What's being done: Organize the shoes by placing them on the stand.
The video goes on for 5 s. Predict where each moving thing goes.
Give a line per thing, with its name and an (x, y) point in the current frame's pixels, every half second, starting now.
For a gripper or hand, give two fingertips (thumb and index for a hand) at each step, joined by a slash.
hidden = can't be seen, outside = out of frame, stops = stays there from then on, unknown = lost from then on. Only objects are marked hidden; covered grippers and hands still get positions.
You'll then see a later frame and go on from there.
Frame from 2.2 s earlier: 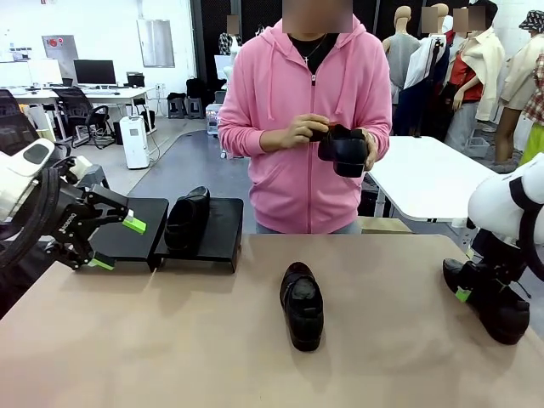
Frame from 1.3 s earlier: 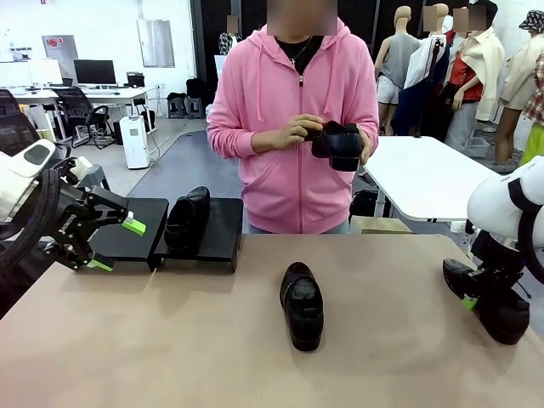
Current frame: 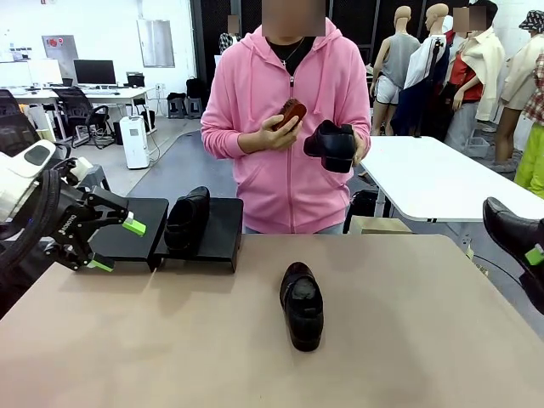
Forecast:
black leather shoe: (529, 253) (507, 243) (531, 227) hidden (525, 238) (344, 296) (297, 314) (279, 322) (247, 333) (249, 336) (241, 339)
dark brown leather shoe: (332, 146) (345, 186) (356, 263) (354, 299) (355, 305) stops
wooden shoe brush: (289, 116) (294, 122) (300, 128) (301, 134) (292, 167) hidden hidden hidden hidden hidden hidden
hand on the left: (283, 117)/(298, 118) (288, 124)/(302, 125) (292, 130)/(306, 133) (292, 134)/(306, 139) (285, 169)/(299, 174) (249, 212)/(248, 220) (239, 221)/(234, 230) (237, 221)/(233, 231) outside outside outside
hand on the right: (353, 134)/(354, 163) (364, 173)/(371, 202) (375, 256)/(384, 284) (372, 295)/(381, 322) (378, 277)/(385, 300) outside outside outside outside outside outside
robot's right gripper: (532, 259)/(531, 259) (516, 263)/(514, 263) (523, 236)/(521, 236) outside outside (318, 307)/(316, 308) (294, 319)/(292, 320) (250, 333)/(247, 334) (227, 334)/(225, 334) (237, 335)/(235, 336) (234, 329)/(221, 330)

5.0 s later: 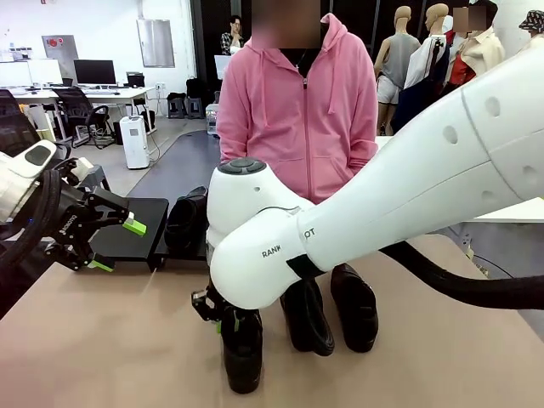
hand on the left: outside (269, 236)/(264, 247) (267, 236)/(261, 247) (264, 236)/(258, 247) (260, 235)/(254, 245) stops
robot's left gripper: (143, 232)/(115, 263) (143, 232)/(115, 263) (143, 232)/(115, 263) (143, 232)/(115, 263) (143, 232)/(115, 263) (143, 232)/(115, 263) (146, 233)/(117, 264) (227, 288)/(182, 307) (233, 304)/(189, 318) (240, 326)/(196, 338) (238, 335)/(201, 344)
robot's right gripper: (234, 329)/(221, 330) (284, 270)/(247, 266) (432, 264)/(411, 248) (449, 268)/(428, 250) stops

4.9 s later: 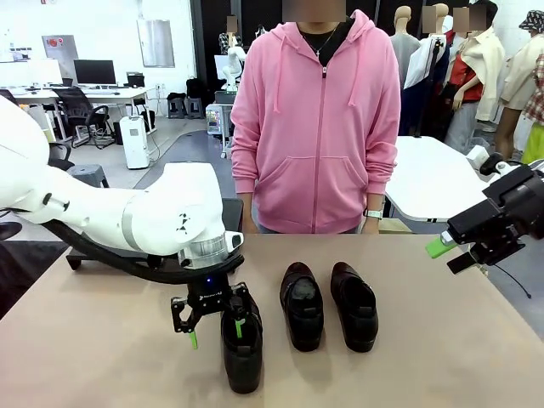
black leather shoe: (241, 339) (241, 339) (241, 339) (235, 281) (214, 233) (211, 216) (207, 199) (209, 196) (215, 202) (219, 217) (219, 221)
robot's left gripper: (238, 335)/(198, 344) (231, 340)/(212, 344) (224, 339)/(222, 340) (216, 290)/(214, 290) (199, 249)/(198, 249) (200, 256)/(198, 256) (189, 198)/(188, 198) (197, 208)/(196, 208) (201, 213)/(200, 213) (210, 215)/(200, 216) (223, 202)/(196, 206)

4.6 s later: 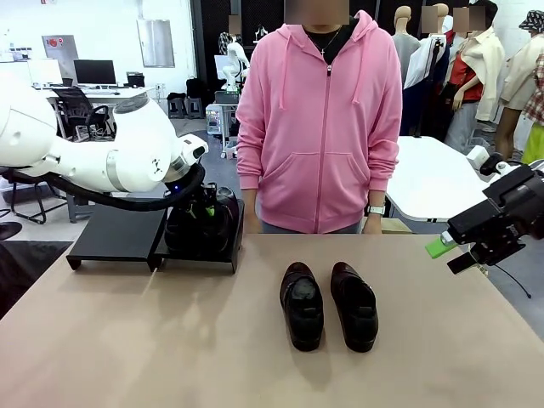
robot's left gripper: (212, 213)/(199, 214) (227, 203)/(195, 208) (184, 220)/(147, 239) (125, 232)/(95, 260) (116, 220)/(87, 249) stops
robot's right gripper: (452, 270)/(431, 252) (452, 270)/(431, 252) (452, 270)/(431, 252) (452, 270)/(431, 252) (452, 270)/(431, 252) (452, 270)/(431, 252) (450, 271)/(429, 254) (348, 263)/(314, 270) (352, 258)/(315, 271) (337, 284)/(296, 287) (342, 306)/(301, 307)

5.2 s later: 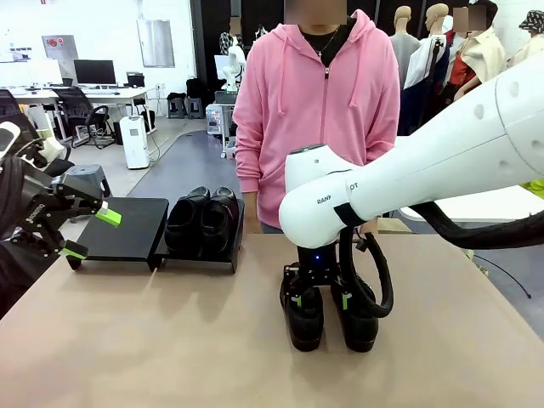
dark brown leather shoe: (302, 306) (302, 306) (302, 306) (301, 305) (324, 318) (339, 329) (288, 340) (210, 347) (189, 347) (194, 348) (194, 348)
robot's right gripper: (344, 307)/(303, 308) (337, 309)/(298, 309) (326, 314)/(308, 314) (320, 313)/(318, 313) (350, 302)/(348, 302) (371, 346)/(369, 346) (339, 348)/(337, 348) (209, 360)/(207, 359) (210, 359)/(209, 359) (215, 356)/(205, 356) (257, 317)/(222, 313)

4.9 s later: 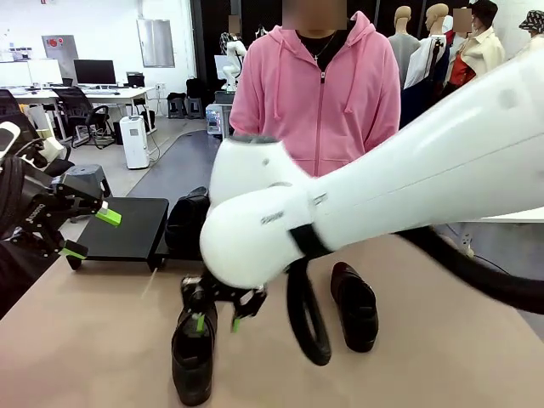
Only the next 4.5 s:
robot's left gripper: (117, 222)/(88, 251) (117, 222)/(87, 251) (117, 222)/(87, 250) (117, 222)/(87, 251) (117, 222)/(87, 251) (117, 222)/(87, 251) (197, 281)/(149, 295) (236, 282)/(186, 285) (240, 291)/(192, 295) (234, 337)/(189, 340)
robot's right gripper: (235, 328)/(205, 325) (409, 306)/(362, 286) outside/(534, 275) outside/(531, 280) stops

